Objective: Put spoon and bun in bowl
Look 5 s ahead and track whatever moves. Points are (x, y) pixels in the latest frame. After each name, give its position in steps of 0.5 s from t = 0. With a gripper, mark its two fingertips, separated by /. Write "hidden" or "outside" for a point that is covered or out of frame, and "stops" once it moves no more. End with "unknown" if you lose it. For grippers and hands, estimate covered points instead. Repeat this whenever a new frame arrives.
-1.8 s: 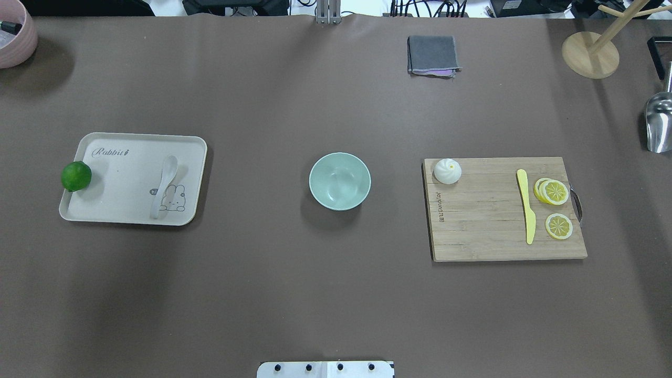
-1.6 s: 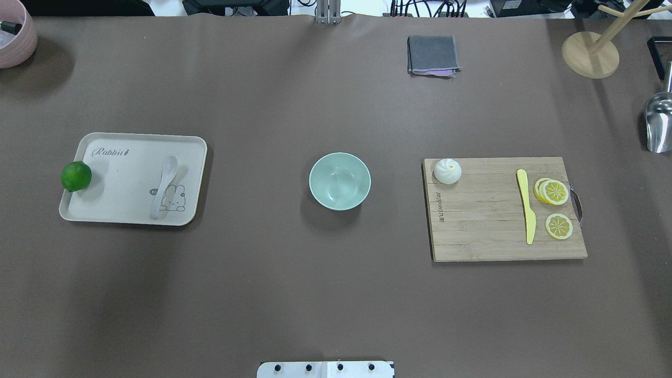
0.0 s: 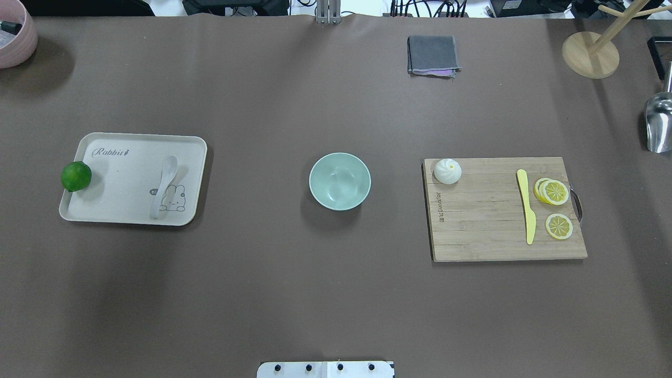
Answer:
robot's left gripper: outside outside outside outside outside outside outside (58, 122)/(96, 127) (135, 159)/(172, 161) (144, 173)/(179, 176) (152, 183)/(183, 187)

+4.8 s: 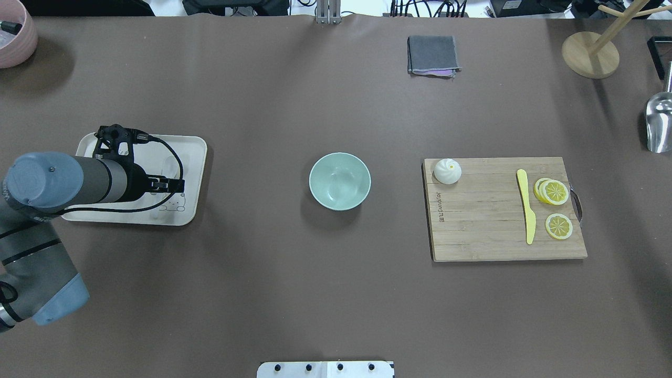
white ceramic spoon: (165, 186) (165, 186) (166, 186) (167, 186) (208, 164) (261, 157) (301, 177) (318, 184) (334, 194) stops
robot's left gripper: (150, 181)/(183, 185) (156, 186)/(178, 188) (158, 189)/(172, 191) (167, 189)/(173, 189) (206, 168)/(212, 169) (263, 162)/(270, 161) (302, 184)/(309, 183) (317, 191)/(325, 190) (332, 203)/(340, 203) stops
robot's right gripper: outside outside outside outside (607, 128)/(646, 131) (492, 151)/(531, 154) (446, 163)/(484, 166) (437, 162)/(472, 165) (441, 163)/(469, 166) (441, 164)/(461, 167) (444, 166)/(451, 167)

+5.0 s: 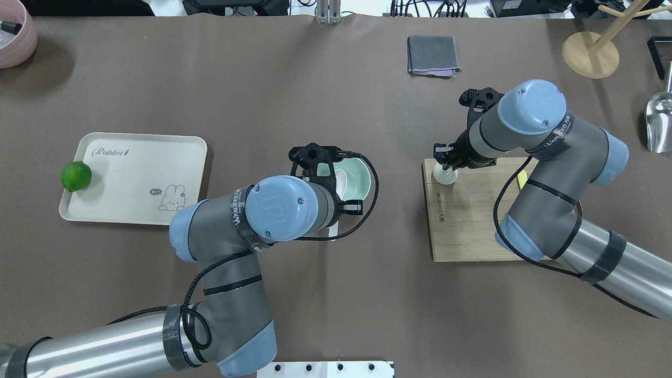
white steamed bun: (445, 172) (423, 162) (400, 152) (370, 151) (345, 168) (336, 177) stops
robot's left gripper: (335, 206)/(343, 207) (327, 199)/(360, 200) (288, 150)/(331, 150) (176, 100)/(219, 107) (83, 57)/(128, 67) (14, 36)/(62, 52) outside outside outside outside outside
robot's right gripper: (444, 166)/(452, 167) (440, 155)/(444, 156) (406, 138)/(410, 139) (371, 143)/(374, 143) (341, 157)/(345, 157) (323, 147)/(359, 153) (422, 132)/(466, 126) (601, 113)/(646, 101) outside outside outside

